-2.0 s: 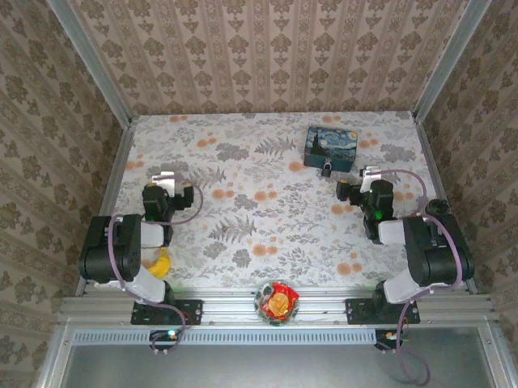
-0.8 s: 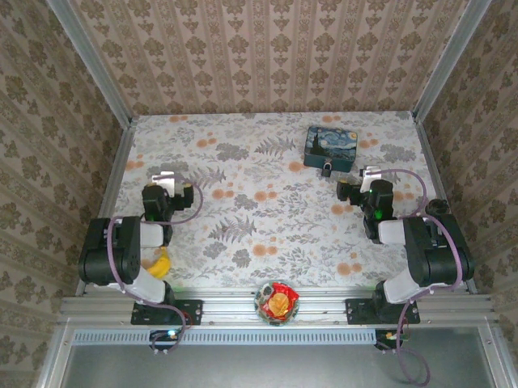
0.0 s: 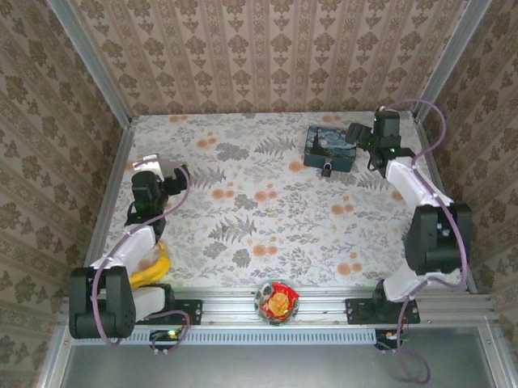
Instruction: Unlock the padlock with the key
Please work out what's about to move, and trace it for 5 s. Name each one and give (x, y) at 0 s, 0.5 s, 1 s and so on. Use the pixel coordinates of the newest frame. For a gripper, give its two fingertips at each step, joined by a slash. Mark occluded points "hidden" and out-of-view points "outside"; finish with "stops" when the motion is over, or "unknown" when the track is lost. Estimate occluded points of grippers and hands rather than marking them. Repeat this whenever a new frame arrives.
blue Starry Night tin box: (330, 149) (330, 149) (321, 151) (282, 162) (252, 170) (242, 173) stops
small black padlock: (326, 169) (326, 169) (320, 171) (287, 179) (261, 187) (252, 191) (252, 191) hidden hidden hidden hidden
small silver key: (220, 234) (220, 234) (220, 234) (220, 234) (220, 234) (220, 234) (220, 234) (220, 234) (220, 234) (220, 234) (227, 221)
robot's left gripper: (152, 173)/(180, 166) (163, 178)/(189, 170) (168, 177)/(193, 168) (179, 179)/(204, 171) (196, 180)/(216, 173) (207, 183)/(222, 178) (207, 184)/(221, 179) (186, 190)/(207, 177) (174, 196)/(196, 182) stops
robot's right gripper: (355, 131)/(382, 140) (345, 140)/(368, 151) (335, 143)/(352, 151) (292, 153)/(309, 156) (258, 167)/(275, 170) (252, 168)/(269, 171) (265, 176)/(283, 175) (234, 217)/(247, 211) (221, 224)/(230, 219) (223, 228)/(229, 225) (227, 220)/(228, 220)

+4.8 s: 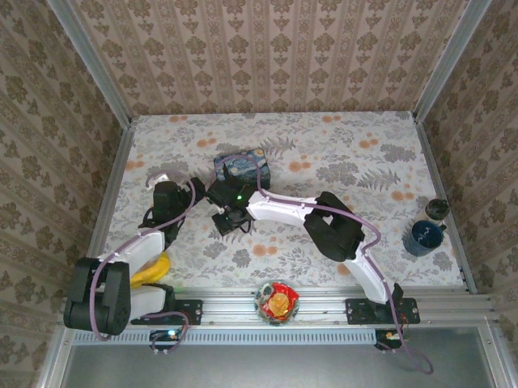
small silver key: (220, 234) (236, 202) (247, 180) (250, 174) (253, 172) (254, 173) (254, 174) (254, 175) (255, 185) (257, 199) (256, 205)
robot's left gripper: (175, 197)/(196, 182) (179, 193)/(201, 181) (187, 183)/(209, 178) (200, 178)/(223, 184) (237, 181)/(252, 195) (254, 172)/(263, 181) (258, 173)/(262, 177) (261, 176)/(261, 176) (253, 179)/(253, 179) (258, 199)/(258, 199) (257, 208)/(257, 208)
robot's right gripper: (225, 226)/(225, 225) (239, 192)/(240, 192) (248, 179)/(249, 179) (252, 172)/(252, 172) (255, 168)/(256, 168) (256, 169)/(256, 169) (256, 168)/(256, 168) (256, 168)/(256, 168) (264, 162)/(273, 159) (256, 188)/(262, 183) (252, 197)/(255, 193)

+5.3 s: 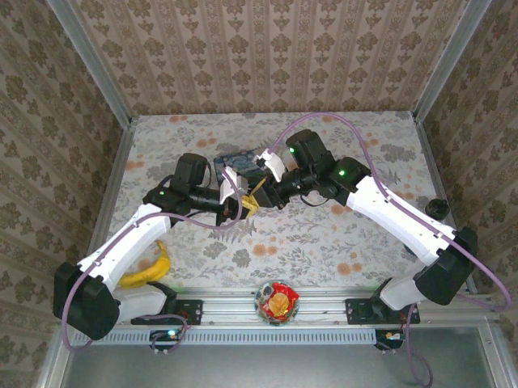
small silver key: (256, 206) (255, 205) (258, 198) (266, 180) (263, 169) (261, 165) (261, 166) (261, 167) (260, 168) (260, 172) (261, 189)
robot's left gripper: (257, 210)/(257, 210) (256, 210)/(256, 211) (254, 207)/(254, 211) (245, 187)/(251, 202) (246, 165)/(250, 172) (253, 163)/(254, 166) (255, 164)/(256, 167) (256, 166)/(256, 168) (256, 166)/(256, 170) (256, 170)/(256, 170) (256, 191)/(256, 191)
robot's right gripper: (251, 198)/(253, 195) (251, 198)/(252, 198) (252, 197)/(253, 196) (272, 178)/(272, 177) (269, 165)/(269, 165) (267, 162)/(267, 162) (266, 163)/(267, 163) (266, 164)/(266, 163) (265, 164)/(266, 164) (265, 166)/(265, 165) (272, 178)/(280, 168)

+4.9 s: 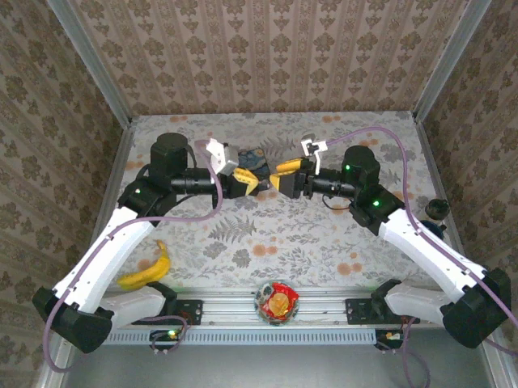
small silver key: (262, 185) (257, 205) (256, 205) (254, 204) (253, 202) (252, 200) (251, 201) (250, 201) (261, 193) (280, 188) (297, 188)
robot's left gripper: (257, 182)/(257, 182) (254, 204)/(254, 204) (252, 205)/(252, 205) (251, 204)/(251, 204) (250, 201)/(250, 201) (249, 200)/(249, 201) (249, 199)/(249, 199) (248, 198)/(248, 198) (232, 165)/(242, 191) (208, 177)/(235, 176) (227, 200)/(254, 194)
robot's right gripper: (271, 177)/(278, 168) (278, 187)/(289, 168) (261, 207)/(263, 197) (256, 205)/(257, 199) (255, 205)/(256, 201) (254, 204)/(255, 202) (254, 206)/(254, 202) (254, 204)/(254, 203) (262, 199)/(262, 198) (285, 194)/(285, 194) (300, 191)/(301, 191)

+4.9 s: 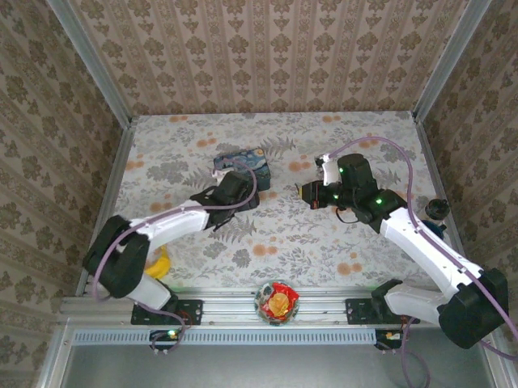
blue Starry Night tin box: (242, 173) (242, 173) (242, 171) (242, 169) (241, 166) (242, 164) (242, 163) (243, 161) (246, 170) (252, 177) (253, 178)
small silver key: (297, 188) (297, 188) (297, 188) (296, 187) (296, 186) (295, 186) (294, 186) (293, 187) (296, 207) (282, 222) (280, 218)
robot's left gripper: (224, 200)/(251, 194) (235, 194)/(259, 188) (233, 189)/(254, 184) (235, 195)/(252, 192) (236, 187)/(253, 182) (238, 187)/(252, 184) (239, 185)/(253, 183) (244, 183)/(251, 182) (253, 191)/(259, 189) (264, 202)/(270, 198) (267, 203)/(273, 199)
robot's right gripper: (300, 191)/(300, 191) (300, 192)/(301, 192) (300, 191)/(300, 191) (299, 190)/(299, 190) (298, 189)/(298, 189) (298, 189)/(298, 189) (297, 190)/(297, 190) (296, 189)/(297, 189) (299, 210)/(299, 210) (285, 225)/(286, 225) (280, 220)/(281, 220)

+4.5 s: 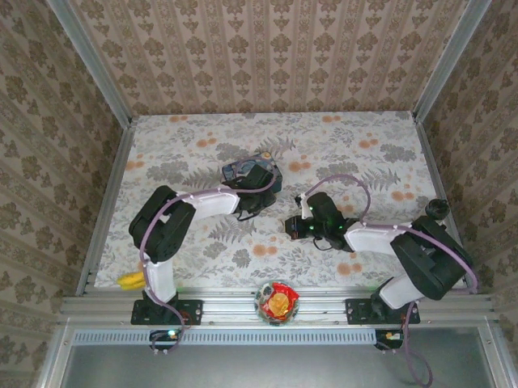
blue Starry Night tin box: (252, 177) (253, 178) (254, 178) (254, 179) (254, 179) (254, 179) (255, 180) (258, 185) stops
small silver key: (282, 222) (280, 218) (277, 214) (275, 210) (274, 210) (273, 209) (273, 210) (276, 211) (278, 211) (280, 217) (280, 218)
robot's left gripper: (264, 202)/(270, 198) (267, 203)/(273, 199) (268, 204)/(273, 200) (268, 204)/(274, 200) (268, 204)/(274, 200) (268, 204)/(274, 200) (268, 205)/(273, 201) (270, 211)/(276, 207) stops
robot's right gripper: (285, 225)/(286, 225) (281, 220)/(281, 220) (278, 214)/(278, 214) (278, 213)/(279, 213) (276, 213)/(277, 213) (276, 213)/(276, 213) (276, 212)/(276, 212) (278, 212)/(279, 212) (282, 212)/(282, 212) (283, 219)/(284, 219) (284, 220)/(284, 220)

